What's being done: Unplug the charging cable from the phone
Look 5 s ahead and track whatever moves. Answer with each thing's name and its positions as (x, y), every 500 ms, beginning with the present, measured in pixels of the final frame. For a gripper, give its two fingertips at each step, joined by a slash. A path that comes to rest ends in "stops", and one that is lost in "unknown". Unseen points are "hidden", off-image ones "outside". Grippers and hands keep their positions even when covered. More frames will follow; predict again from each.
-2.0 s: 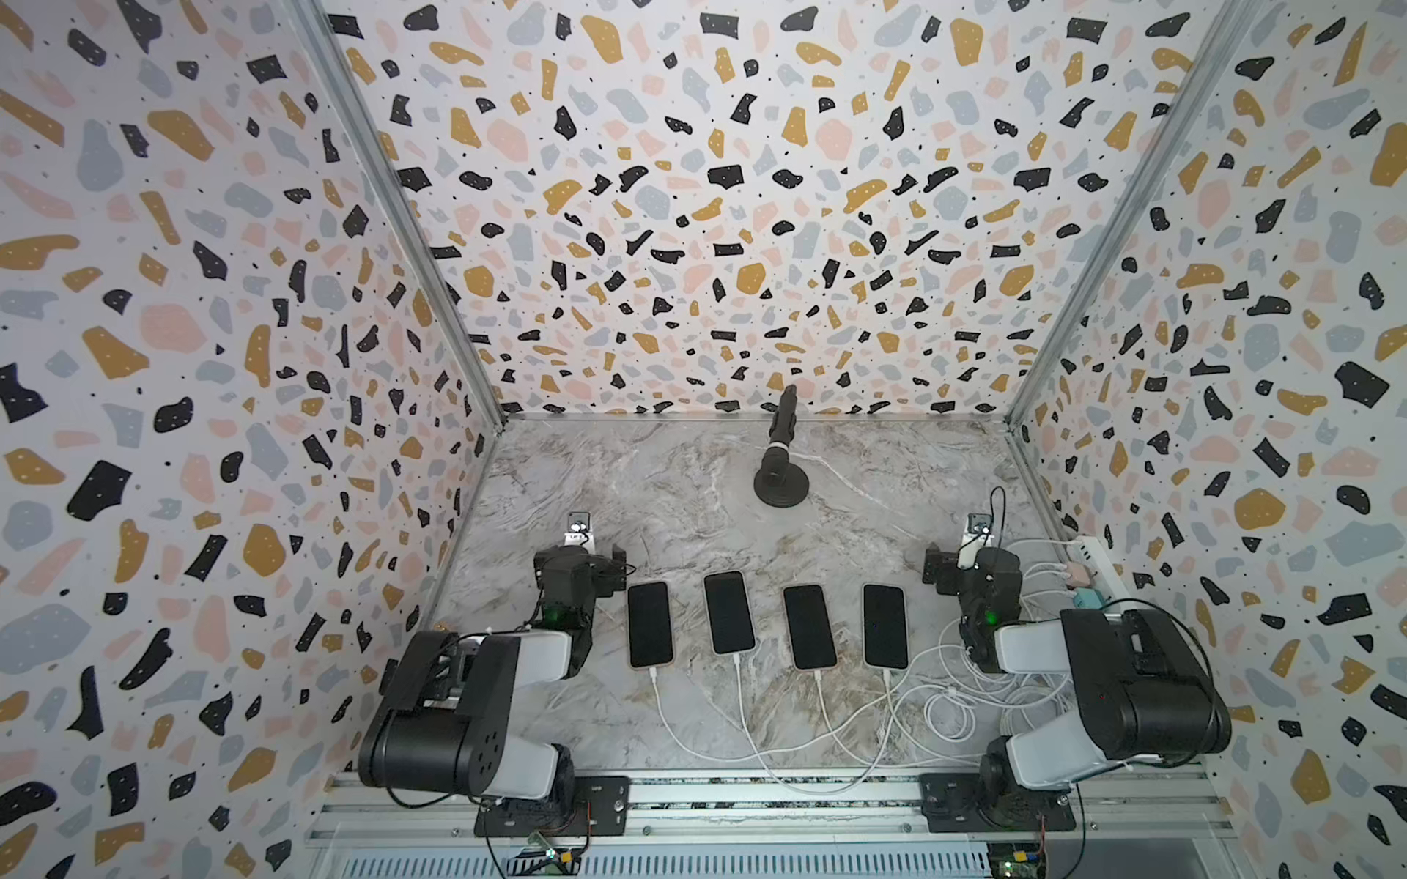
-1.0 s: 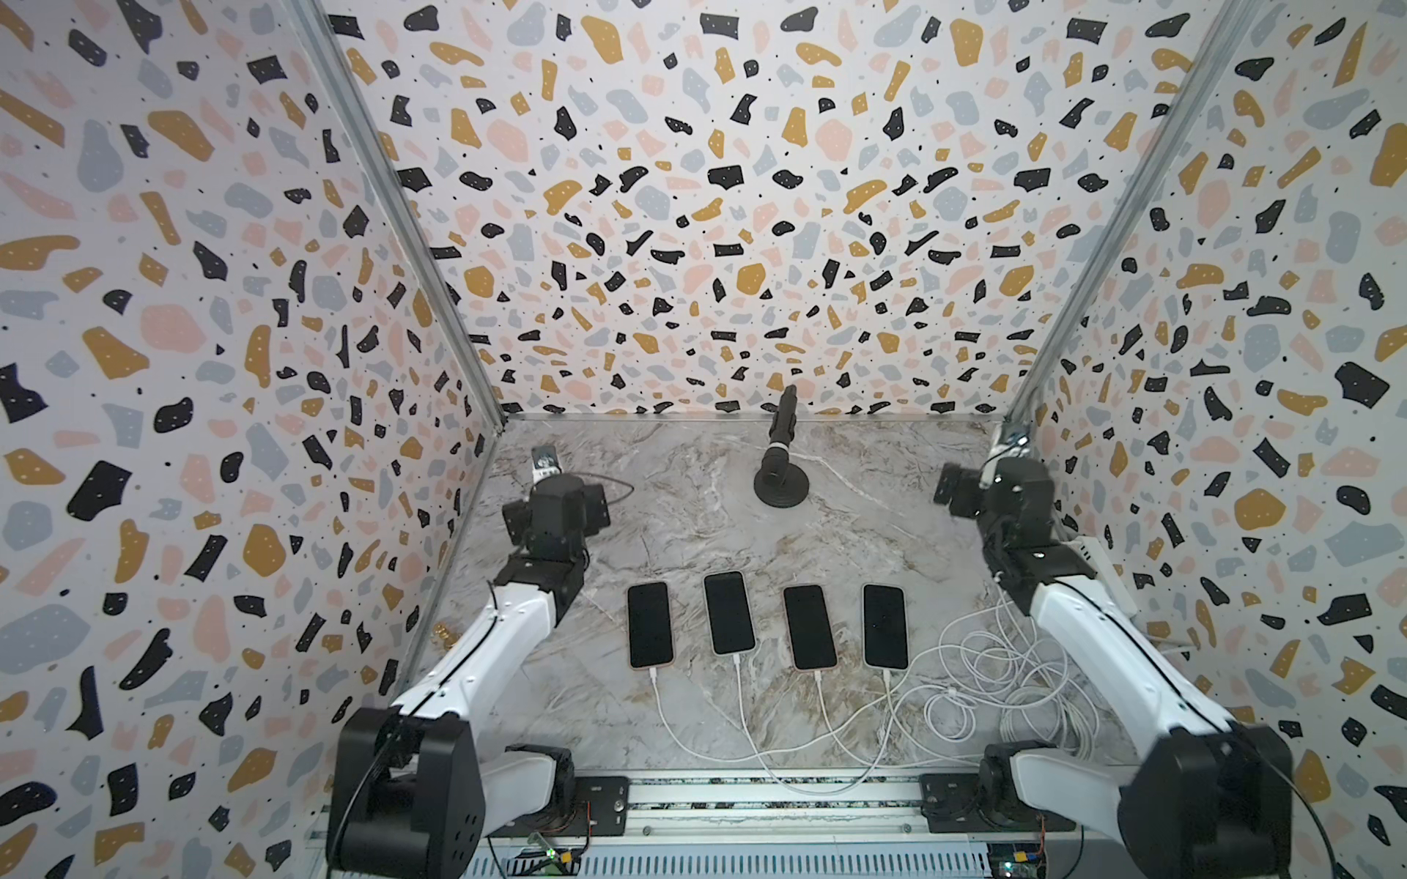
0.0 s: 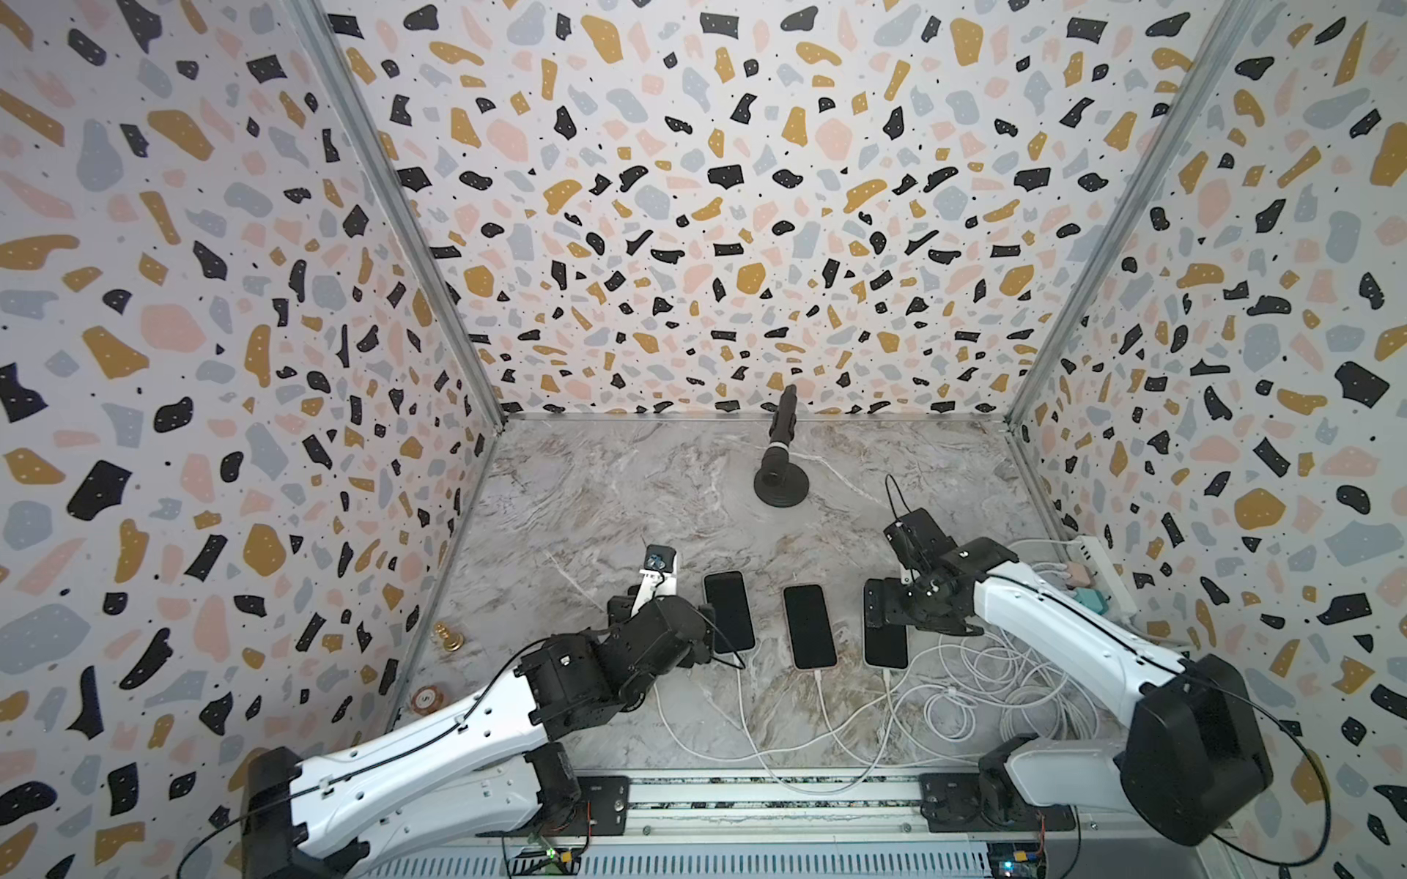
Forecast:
black phone: (884, 626) (884, 626) (885, 626) (889, 626) (889, 617) (888, 604) stops
robot's left gripper: (648, 600)/(710, 609) (644, 601)/(708, 608) (664, 611)/(726, 618) (699, 621)/(758, 635) (744, 635)/(800, 659) (812, 670)/(861, 701) (867, 690)/(905, 716) (883, 691)/(900, 700) (892, 691)/(895, 692) stops

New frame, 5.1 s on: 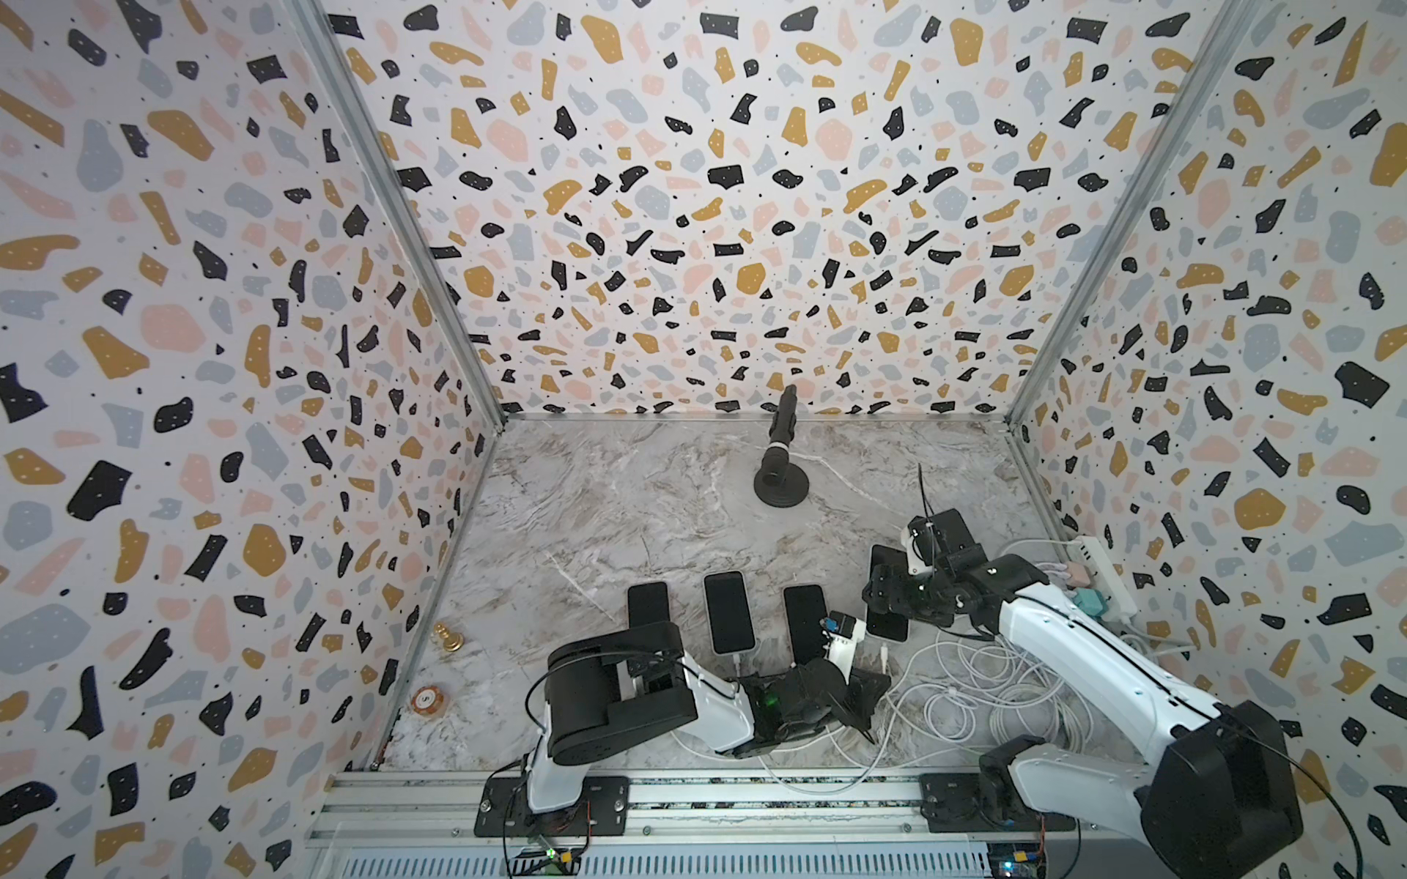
robot's left gripper: (889, 684)/(891, 685) (860, 681)/(893, 699) (757, 610)/(816, 636) (699, 643)/(758, 661) (695, 648)/(754, 662) (684, 645)/(742, 654) (675, 650)/(733, 659) (673, 652)/(731, 661) (678, 657)/(736, 666) (689, 660)/(746, 669) (721, 666)/(776, 678)
robot's right gripper: (866, 593)/(908, 604) (870, 576)/(911, 586) (867, 610)/(910, 616) (856, 614)/(899, 617) (858, 586)/(916, 582) (805, 623)/(860, 614) (786, 635)/(840, 624) (784, 639)/(835, 631) (787, 637)/(830, 632) (788, 637)/(830, 631) (784, 615)/(827, 609)

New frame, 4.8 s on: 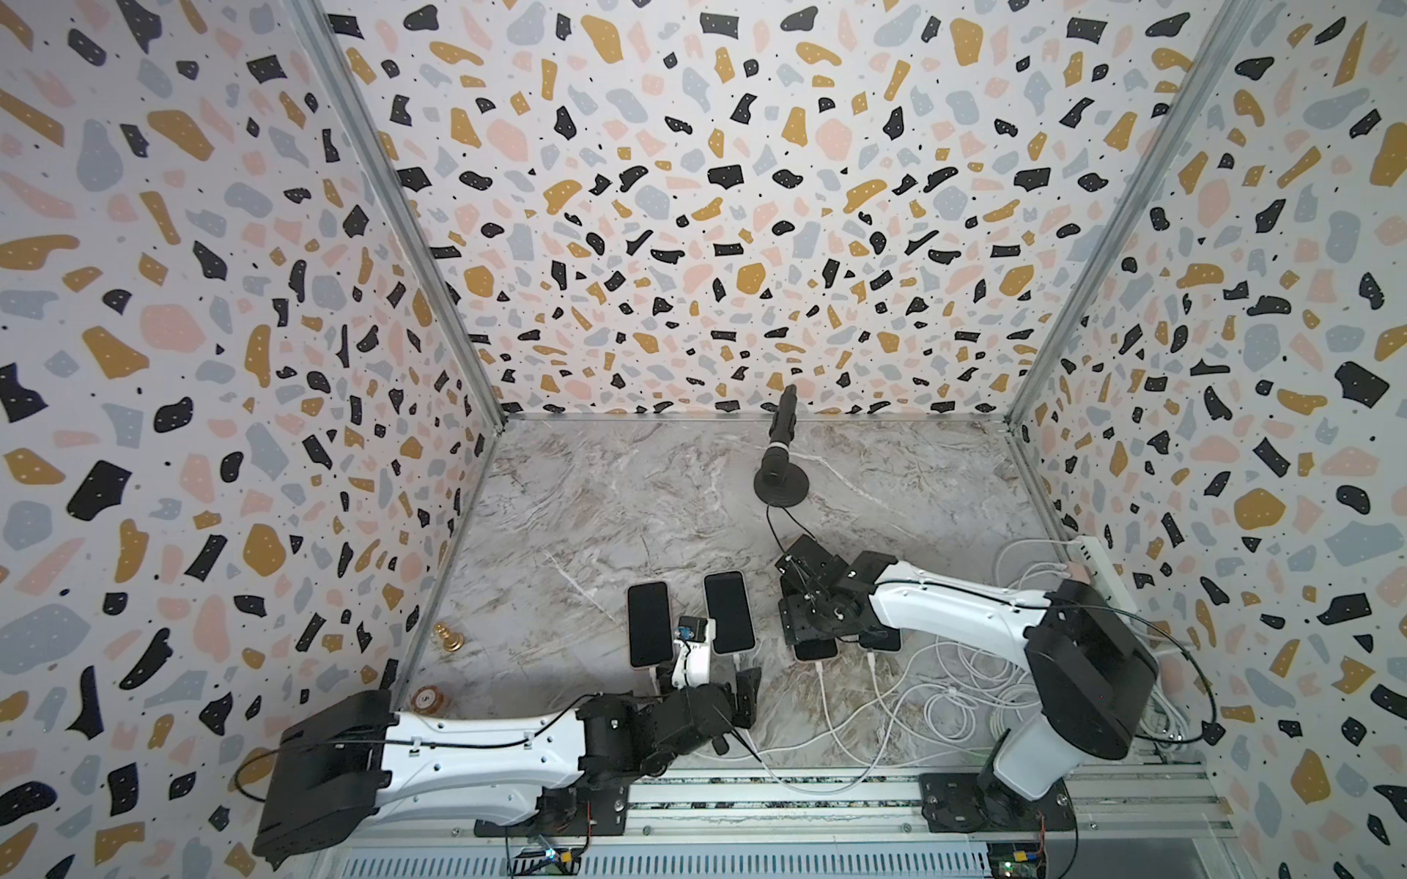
black phone: (811, 615) (807, 600) (807, 598) (811, 600) (820, 600) (820, 600) (818, 598) (814, 587) (823, 583) (833, 597) (827, 603)
robot's left gripper: (703, 663)/(759, 673) (756, 672)/(803, 687) (796, 689)/(826, 701) (810, 690)/(831, 700) (821, 690)/(836, 698) (829, 690)/(830, 691) (826, 689)/(828, 690) (826, 690)/(827, 691) (814, 684)/(834, 698) (727, 634)/(767, 656) (665, 625)/(722, 640)
robot's right gripper: (787, 627)/(829, 620) (784, 613)/(827, 606) (784, 608)/(827, 602) (789, 609)/(831, 604) (797, 611)/(838, 610) (795, 609)/(836, 608) (795, 607)/(836, 607) (791, 597)/(833, 596) (799, 591)/(842, 590) (813, 606)/(856, 600) (805, 612)/(847, 605)

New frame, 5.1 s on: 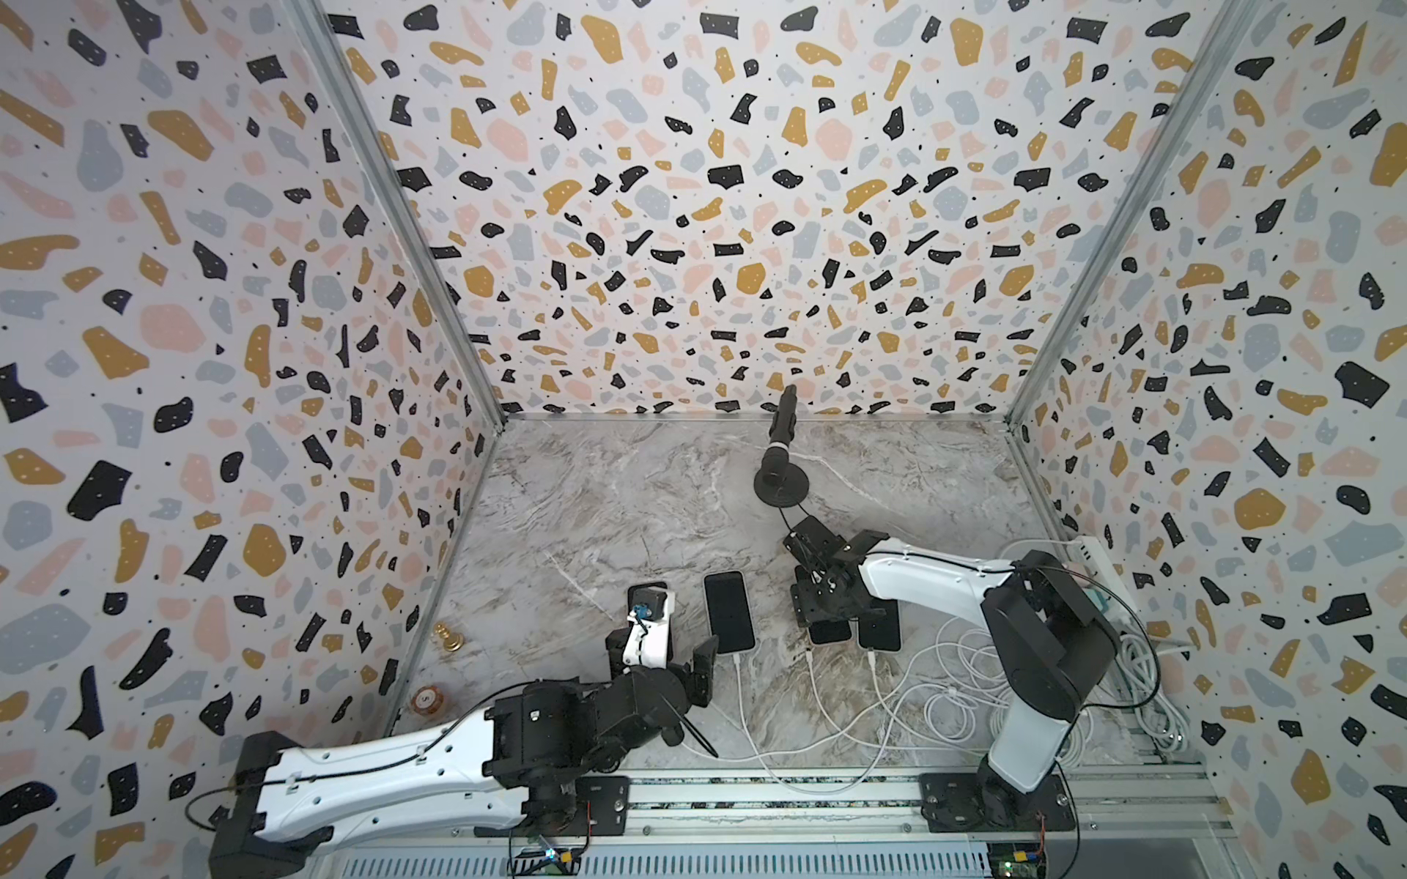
robot's left gripper: (657, 626)/(716, 640) (641, 630)/(705, 635) (638, 634)/(701, 634) (636, 629)/(698, 625) (653, 620)/(715, 621) (691, 619)/(749, 622) (706, 612)/(763, 612) (705, 621)/(758, 618) (708, 626)/(751, 622) (709, 627)/(751, 622) (719, 607)/(760, 600)
robot's right gripper: (802, 614)/(843, 607) (796, 619)/(838, 614) (797, 602)/(853, 596) (855, 592)/(909, 590) (849, 621)/(896, 620) (855, 623)/(905, 623) (854, 631)/(903, 632) (854, 632)/(903, 633) (849, 633)/(896, 635) (838, 644)/(885, 638) (807, 650)/(845, 636)

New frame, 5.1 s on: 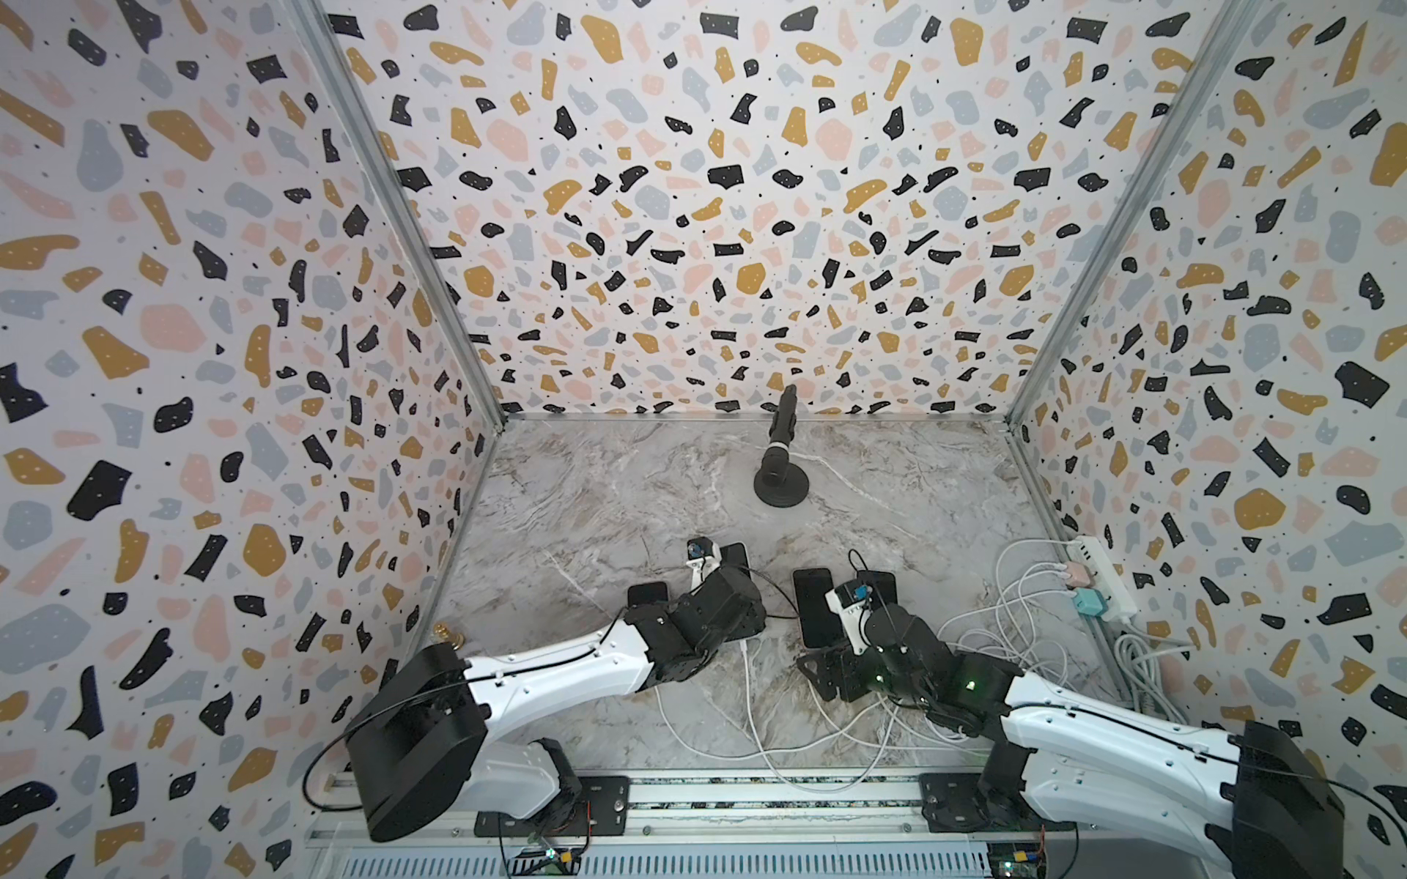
black phone: (739, 589) (732, 582) (730, 575) (742, 570) (736, 567) (730, 567) (730, 567) (733, 566) (732, 561) (718, 580) (716, 605)
robot's left gripper: (716, 605)/(757, 597) (711, 600)/(751, 588) (712, 593)/(752, 582) (725, 583)/(766, 581) (719, 582)/(760, 577) (716, 583)/(756, 575) (718, 583)/(757, 575) (719, 581)/(759, 575) (720, 572)/(760, 567) (693, 592)/(735, 586) (688, 625)/(729, 619)
robot's right gripper: (797, 664)/(833, 648) (764, 678)/(791, 658) (758, 679)/(781, 657) (753, 671)/(775, 649) (743, 672)/(763, 652) (740, 677)/(756, 655) (743, 676)/(748, 668) (749, 677)/(750, 675) (752, 685)/(754, 682) (780, 659)/(783, 658) (785, 658)/(829, 640)

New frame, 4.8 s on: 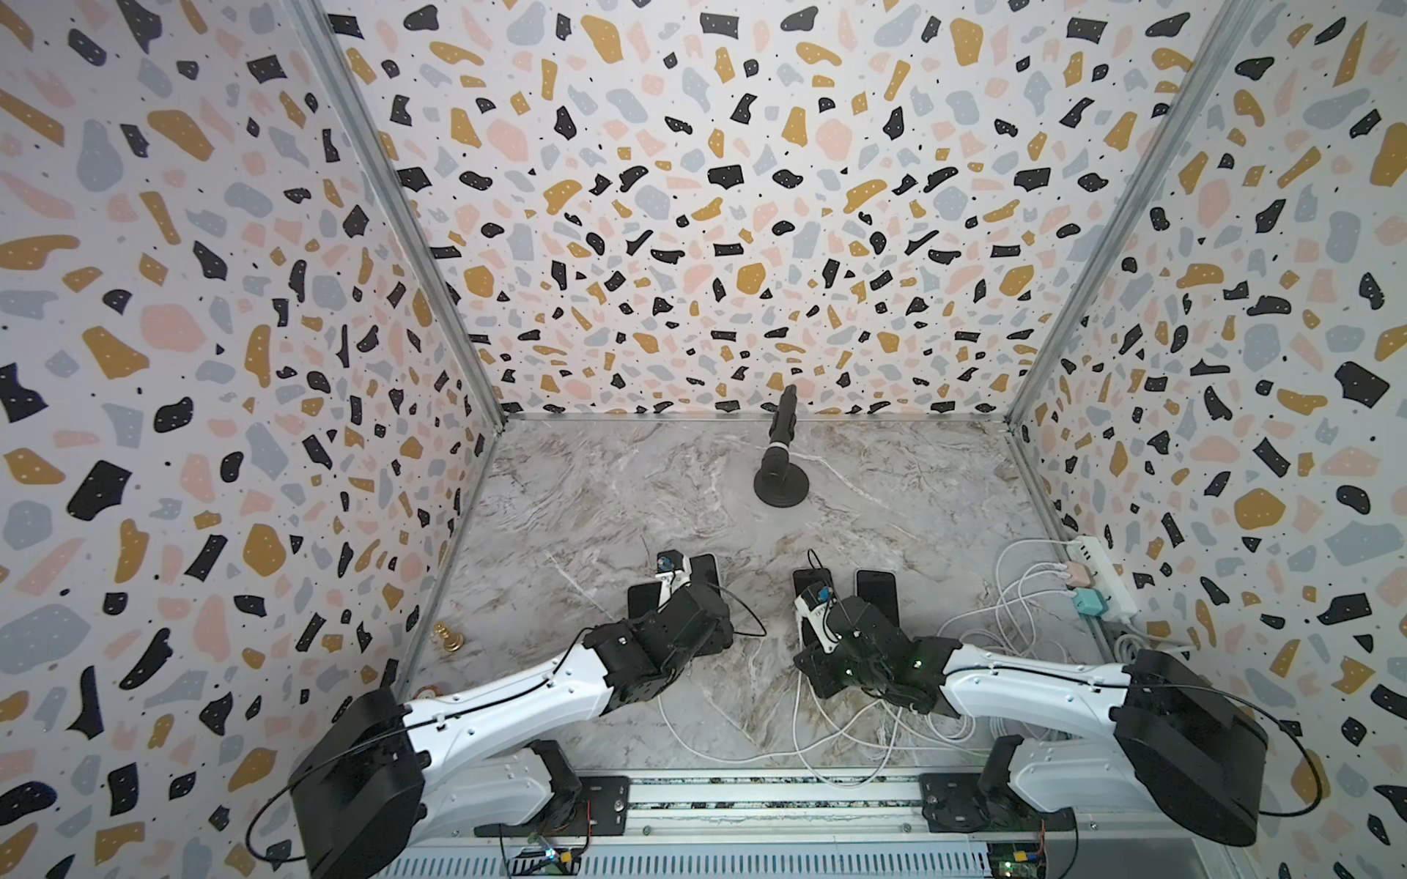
robot's left gripper: (683, 617)/(725, 611) (700, 623)/(741, 617) (709, 623)/(750, 618) (706, 621)/(761, 616) (629, 595)/(690, 585) (612, 639)/(669, 624) (621, 642)/(677, 628) (622, 644)/(674, 633) (627, 644)/(675, 632) (631, 643)/(673, 632) (636, 636)/(677, 623)
robot's right gripper: (795, 661)/(801, 658) (795, 629)/(846, 613) (822, 625)/(878, 614) (827, 619)/(886, 611) (850, 611)/(908, 603) (821, 631)/(875, 616) (811, 634)/(863, 620) (808, 639)/(859, 626) (802, 641)/(852, 628) (801, 642)/(850, 629) (777, 662)/(824, 643)

